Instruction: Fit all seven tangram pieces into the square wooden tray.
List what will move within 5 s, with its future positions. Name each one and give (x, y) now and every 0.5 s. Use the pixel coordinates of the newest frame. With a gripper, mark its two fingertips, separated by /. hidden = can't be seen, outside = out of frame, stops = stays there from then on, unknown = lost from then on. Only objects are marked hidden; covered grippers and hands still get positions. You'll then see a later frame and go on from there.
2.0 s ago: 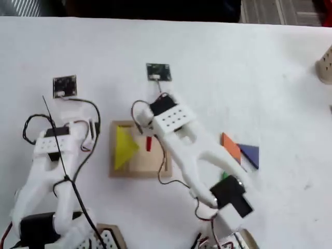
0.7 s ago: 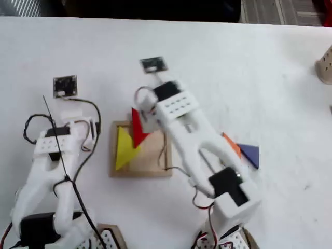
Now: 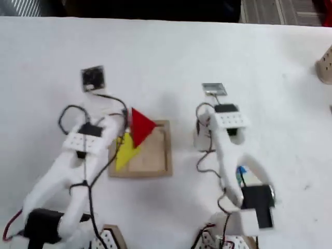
red large triangle: (142, 127) (142, 127) (140, 126) (141, 128) (144, 132) (148, 135) (150, 137) (150, 137) (150, 137) (147, 135) (138, 128)
left gripper: (107, 131)/(113, 129) (128, 126)/(144, 121) (115, 118)/(131, 112) (130, 118)/(145, 113) (129, 128)/(141, 126) (127, 139)/(137, 139) (121, 145)/(129, 145) (112, 143)/(119, 143) (123, 145)/(130, 145) (141, 150)/(147, 150) (131, 147)/(138, 148)
right gripper: (200, 149)/(218, 146) (214, 153)/(237, 151) stops

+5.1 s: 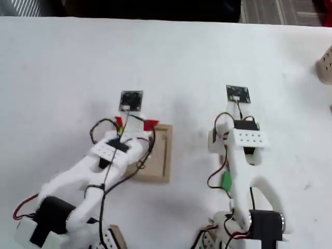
red large triangle: (136, 127) (136, 127) (136, 127) (137, 128) (140, 132) (142, 134) (144, 135) (144, 135) (142, 134) (139, 132) (138, 131)
left gripper: (130, 147)/(136, 147) (135, 155)/(142, 156) (114, 144)/(123, 143) (119, 129)/(137, 126) (131, 135)/(149, 135) (135, 139)/(153, 141) (136, 149)/(150, 151) (133, 161)/(143, 164) (131, 161)/(139, 163) (130, 155)/(137, 157) (119, 153)/(126, 154)

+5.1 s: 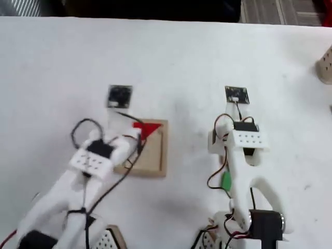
red large triangle: (138, 131) (138, 131) (138, 131) (147, 132) (152, 131) stops
yellow large triangle: (121, 145) (121, 145) (121, 145) (130, 146) (136, 144) stops
square wooden tray: (136, 147) (136, 147) (136, 147) (146, 148) (151, 147) stops
orange parallelogram: hidden hidden hidden hidden (231, 147) (231, 147) (231, 147) (230, 148) (227, 149) (224, 149) (223, 149)
left gripper: (116, 153)/(123, 154) (94, 141)/(101, 140) (93, 137)/(101, 136) (111, 145)/(119, 144) (104, 140)/(111, 139) (94, 138)/(101, 139) (92, 137)/(98, 138) stops
right gripper: (213, 152)/(236, 152) (213, 152)/(236, 152) (213, 152)/(236, 152) (213, 152)/(236, 152) (223, 154)/(246, 152) (252, 147)/(273, 148) (244, 147)/(265, 143) (228, 145)/(248, 137) (217, 146)/(238, 137) (216, 148)/(235, 139) (224, 151)/(237, 142)

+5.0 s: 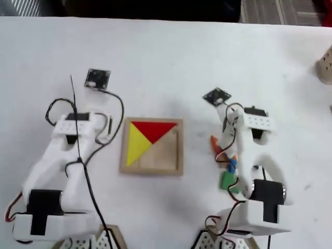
orange parallelogram: (223, 149) (215, 146) (212, 144) (211, 143) (210, 142) (200, 141) (176, 140) (156, 140) (161, 140) (166, 139) (166, 139)
left gripper: (90, 136)/(96, 137) (90, 136)/(96, 137) (90, 136)/(96, 137) (90, 136)/(96, 137) (90, 136)/(96, 137) (90, 136)/(96, 137) (90, 136)/(96, 137) (91, 136)/(98, 137) (97, 138)/(104, 140) (104, 141)/(110, 142) (118, 144)/(129, 145)
right gripper: (224, 151)/(237, 142) (214, 149)/(226, 140) (210, 148)/(223, 138) (208, 147)/(222, 137) (207, 146)/(219, 137) (196, 145)/(208, 136) (171, 144)/(184, 136) (154, 147)/(167, 138) (173, 143)/(188, 135) (192, 139)/(209, 133) (225, 159)/(245, 156)

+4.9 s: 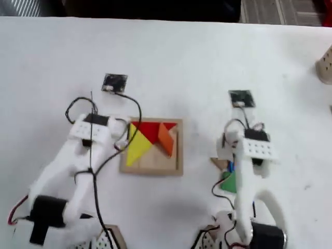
orange parallelogram: (166, 139) (167, 140) (171, 142) (171, 144) hidden hidden hidden hidden hidden (172, 145) hidden
left gripper: (111, 144)/(120, 146) (145, 144)/(163, 144) (154, 140)/(171, 139) (158, 145)/(174, 147) (160, 157)/(170, 160) (161, 154)/(170, 157) (162, 151)/(172, 154) (162, 154)/(171, 156) (158, 156)/(167, 159) stops
right gripper: (223, 158)/(244, 155) (230, 162)/(252, 163) (230, 162)/(251, 163) (229, 163)/(250, 164) stops

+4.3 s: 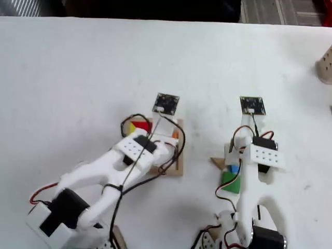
orange parallelogram: (172, 145) hidden hidden hidden hidden (172, 145) (171, 145) (171, 144) (172, 141) (173, 139) (173, 137)
left gripper: (155, 155)/(163, 157) (158, 155)/(166, 157) (160, 155)/(169, 158) (163, 155)/(171, 158) (159, 152)/(168, 155) (154, 167)/(162, 170) (151, 165)/(159, 167) (151, 162)/(160, 164) (155, 158)/(164, 160) (158, 153)/(168, 156) (160, 151)/(172, 155)

